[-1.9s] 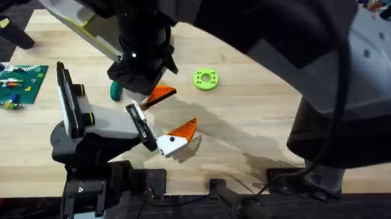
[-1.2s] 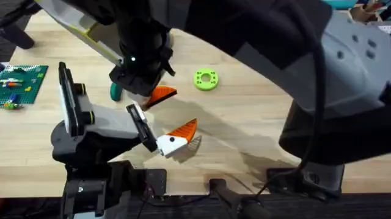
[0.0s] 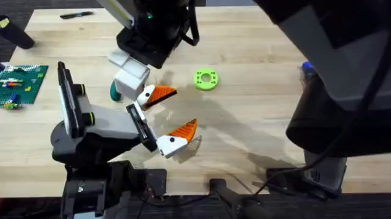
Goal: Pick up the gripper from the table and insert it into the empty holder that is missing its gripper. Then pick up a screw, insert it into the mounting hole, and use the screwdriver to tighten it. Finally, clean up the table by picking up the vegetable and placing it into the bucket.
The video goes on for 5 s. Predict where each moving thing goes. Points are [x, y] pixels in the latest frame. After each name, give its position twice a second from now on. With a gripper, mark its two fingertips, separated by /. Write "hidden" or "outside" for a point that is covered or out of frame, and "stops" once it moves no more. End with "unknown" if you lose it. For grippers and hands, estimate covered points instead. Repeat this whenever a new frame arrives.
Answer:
blue electric screwdriver: [317, 90] [317, 90] [317, 90] [317, 90] [317, 90] [317, 90] [317, 90] [317, 90] [317, 90] [314, 90] [318, 77]
left gripper: [177, 91]/[196, 119] [180, 96]/[192, 112] [184, 102]/[187, 106] stops
right gripper: [136, 91]/[139, 92] [169, 95]/[173, 96] [202, 98]/[206, 100] [260, 92]/[291, 90] [299, 80]/[345, 77] [304, 78]/[346, 75] [294, 84]/[328, 80] [292, 86]/[326, 82] [292, 86]/[326, 82] [299, 82]/[320, 82] [306, 67]/[323, 69]

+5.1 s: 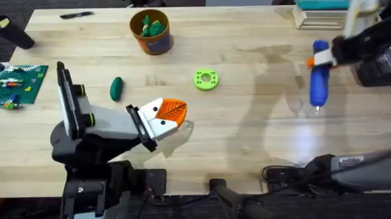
blue electric screwdriver: [320, 74] [322, 42] [274, 30] [191, 32] [161, 39] [156, 45] [153, 50] [147, 50] [141, 51] [138, 52] [137, 53]
right gripper: [308, 64]/[324, 66] [313, 22]/[326, 18] [266, 9]/[278, 1] [174, 14]/[187, 2] [141, 33]/[155, 12] [139, 51]/[152, 26] [138, 63]/[151, 35] [132, 62]/[145, 34] [126, 61]/[139, 33] [125, 62]/[137, 34] [124, 64]/[136, 36]

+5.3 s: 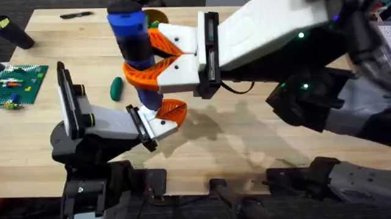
blue electric screwdriver: [136, 54] [136, 54] [135, 55] [132, 46] [128, 35] [200, 33] [243, 38] [252, 45] stops
left gripper: [185, 103]/[186, 105] [185, 103]/[186, 105] [185, 103]/[186, 105] [185, 103]/[186, 105] [185, 103]/[186, 105] [185, 102]/[186, 104] [185, 102]/[186, 104] [185, 102]/[186, 104] [185, 102]/[186, 104] [176, 96]/[185, 102] [161, 87]/[183, 98]
right gripper: [123, 65]/[135, 37] [123, 65]/[135, 37] [122, 65]/[134, 37] [112, 48]/[126, 21] [101, 27]/[117, 1] [183, 37]/[191, 19] [230, 46]/[232, 33] [240, 53]/[241, 39] [243, 61]/[243, 32] [249, 54]/[249, 22] [256, 35]/[256, 16]

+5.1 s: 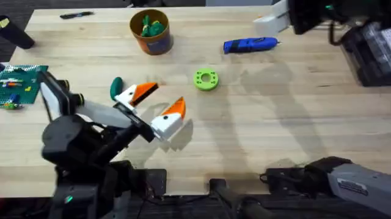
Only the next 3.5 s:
green toy cucumber: [117, 89] [117, 89] [117, 89] [117, 89] [114, 89] [112, 73] [120, 29] [134, 1]
left gripper: [158, 85]/[183, 97] [111, 76]/[150, 80] [87, 74]/[132, 75] [97, 84]/[134, 85] [106, 88]/[127, 90] [108, 70]/[118, 72] [106, 44]/[117, 46] outside
right gripper: [258, 32]/[257, 15] [269, 42]/[295, 34] [276, 49]/[318, 45] stops

